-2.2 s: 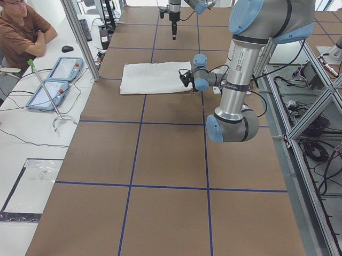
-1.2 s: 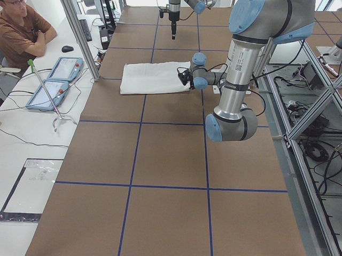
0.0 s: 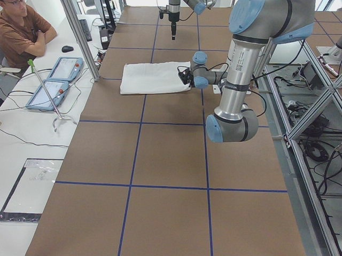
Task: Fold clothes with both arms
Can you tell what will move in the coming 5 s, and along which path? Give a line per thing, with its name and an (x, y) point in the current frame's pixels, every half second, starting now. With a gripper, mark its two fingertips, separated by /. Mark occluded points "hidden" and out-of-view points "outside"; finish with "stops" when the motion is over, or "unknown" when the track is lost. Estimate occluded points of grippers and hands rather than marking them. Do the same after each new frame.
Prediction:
robot's right gripper: (174, 41)/(173, 36) (173, 41)/(173, 36) (174, 41)/(174, 37) (179, 49)/(182, 44) (186, 60)/(191, 54) (187, 66)/(192, 60) (187, 70)/(192, 64) stops

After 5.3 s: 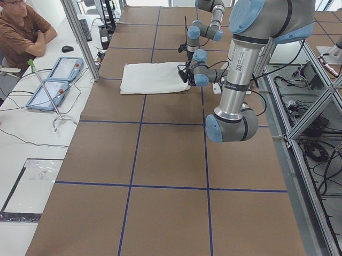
white cloth: (156, 78) (156, 78) (156, 78) (161, 77) (174, 78) (173, 78) (169, 79) (167, 79) stops
robot's left gripper: (189, 84)/(189, 84) (189, 84)/(189, 84) (189, 82)/(189, 82) (194, 75)/(194, 75) (207, 67)/(207, 67) (199, 65)/(198, 64) (178, 67)/(178, 67) (165, 71)/(165, 71) (155, 79)/(155, 79) (154, 81)/(153, 81) (154, 85)/(149, 78)
robot's right gripper: (189, 72)/(193, 67) (190, 70)/(191, 70) (189, 69)/(189, 69) (194, 63)/(195, 63) (207, 57)/(207, 56) (195, 55)/(195, 55) (175, 52)/(176, 52) (163, 58)/(163, 57) (160, 61)/(160, 60) (159, 63)/(159, 62) (154, 62)/(161, 58)

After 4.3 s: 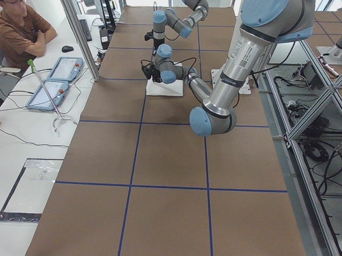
robot's left gripper: (154, 81)/(153, 81) (154, 83)/(152, 79) (152, 87)/(146, 76) (141, 97)/(137, 85) (121, 117)/(123, 104) (113, 143)/(122, 128) (115, 164)/(126, 149) (121, 181)/(132, 166) (133, 185)/(141, 168) (144, 178)/(150, 159) (144, 181)/(150, 163)
robot's right gripper: (159, 62)/(160, 62) (156, 63)/(160, 60) (152, 59)/(159, 55) (144, 45)/(150, 40) (141, 24)/(145, 19) (151, 8)/(151, 4) (160, 2)/outside (164, 3)/outside (167, 5)/(167, 0) (167, 5)/(168, 1) (169, 6)/(170, 2)

